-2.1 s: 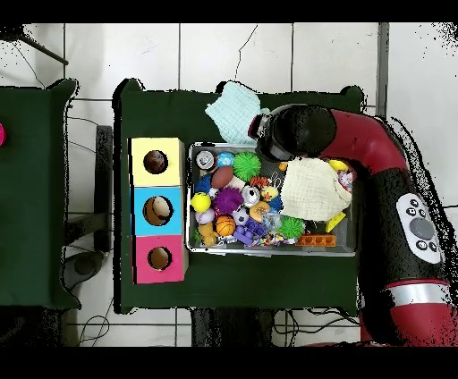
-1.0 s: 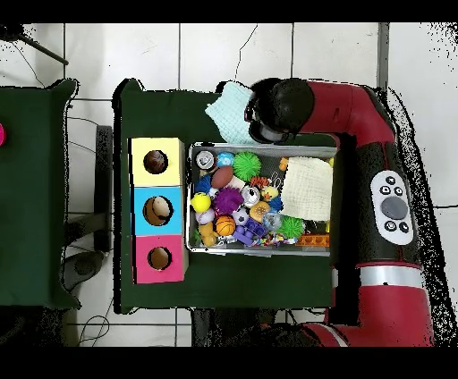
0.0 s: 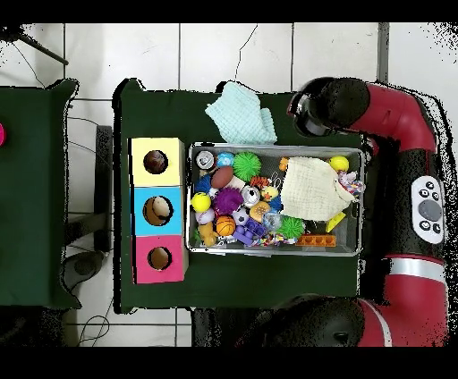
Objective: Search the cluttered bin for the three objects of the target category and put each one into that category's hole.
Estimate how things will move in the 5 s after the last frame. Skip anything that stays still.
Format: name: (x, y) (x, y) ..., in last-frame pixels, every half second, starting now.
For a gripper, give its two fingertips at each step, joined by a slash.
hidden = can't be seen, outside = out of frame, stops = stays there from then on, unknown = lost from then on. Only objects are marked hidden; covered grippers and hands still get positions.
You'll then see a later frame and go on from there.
gripper: (300, 114)/(300, 114) (320, 123)/(320, 123) (328, 135)/(328, 135) (321, 144)/(321, 144) (316, 147)/(316, 147) (308, 148)/(308, 148) (298, 154)/(298, 154) (293, 158)/(294, 158) (287, 156)/(299, 162) (288, 156)/(299, 162) (290, 160)/(301, 166)

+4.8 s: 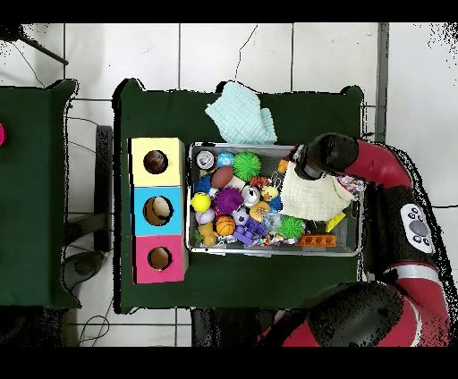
gripper: (289, 160)/(300, 166) (299, 160)/(310, 165) (305, 162)/(305, 162) (302, 162)/(302, 162) (291, 158)/(291, 158) (289, 154)/(289, 154) (306, 152)/(306, 152) (312, 162)/(312, 162) (310, 177)/(310, 177) (309, 193)/(309, 193) (316, 201)/(316, 201)

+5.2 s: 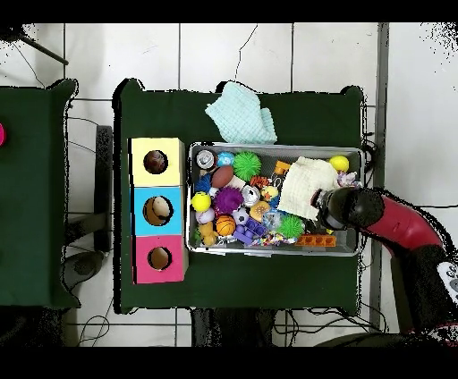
cream cloth: (313, 189) (313, 189) (314, 188) (314, 188) (315, 188) (315, 187) (316, 186) (314, 185) (306, 182) (301, 177) (292, 174)
gripper: (316, 203)/(316, 203) (309, 206)/(309, 206) (309, 203)/(314, 206) (307, 202)/(317, 207) (307, 201)/(317, 207) (308, 199)/(318, 205) (315, 198)/(315, 198) (313, 198)/(313, 198) (306, 188)/(306, 188) (301, 180)/(301, 180) (305, 176)/(305, 176)

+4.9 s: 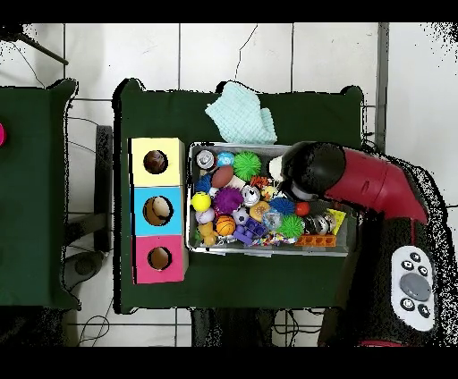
cream cloth: (292, 173) (291, 175) (280, 183) (263, 189) stops
gripper: (304, 176)/(304, 176) (304, 177)/(304, 177) (288, 187)/(288, 187) (276, 196)/(276, 196) (267, 192)/(276, 197) (272, 190)/(286, 199) (284, 184)/(297, 193) (295, 180)/(306, 189) (299, 182)/(309, 191) (321, 190)/(331, 199) (347, 193)/(357, 203)

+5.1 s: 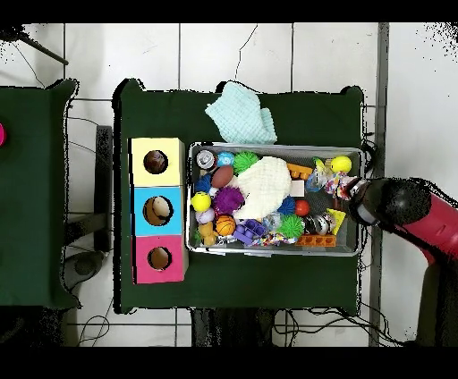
multicoloured plush toy: (341, 184) hidden hidden hidden hidden hidden hidden (339, 191) (341, 199) stops
small clear bottle with blue label: (316, 178) (316, 178) hidden hidden hidden hidden (316, 182) (316, 186) (315, 192) stops
gripper: (340, 189)/(351, 199) (316, 180)/(327, 188) (304, 174)/(315, 182) (305, 171)/(315, 179) (306, 168)/(317, 176) (315, 168)/(326, 176) (322, 173)/(333, 181) (326, 172)/(337, 181) (327, 172)/(338, 180) (336, 183)/(337, 184) (336, 182)/(336, 182)

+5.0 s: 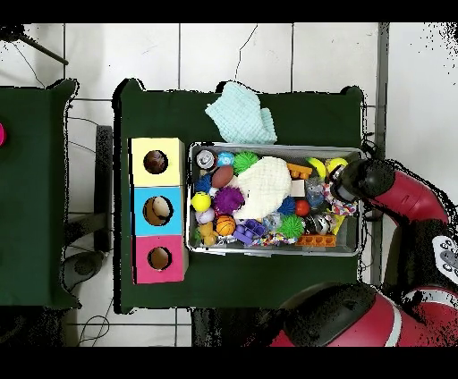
multicoloured plush toy: (340, 201) (340, 204) (340, 208) (339, 209) (339, 208) (339, 205) (340, 201) (338, 197) (322, 183) hidden hidden
gripper: (336, 183)/(336, 183) (333, 188)/(333, 188) (324, 189)/(335, 198) (323, 190)/(333, 199) (321, 193)/(331, 202) (322, 191)/(330, 199) (329, 197)/(329, 197) (327, 194)/(327, 194) (318, 177)/(318, 177) (318, 169)/(318, 169) (326, 167)/(326, 167)

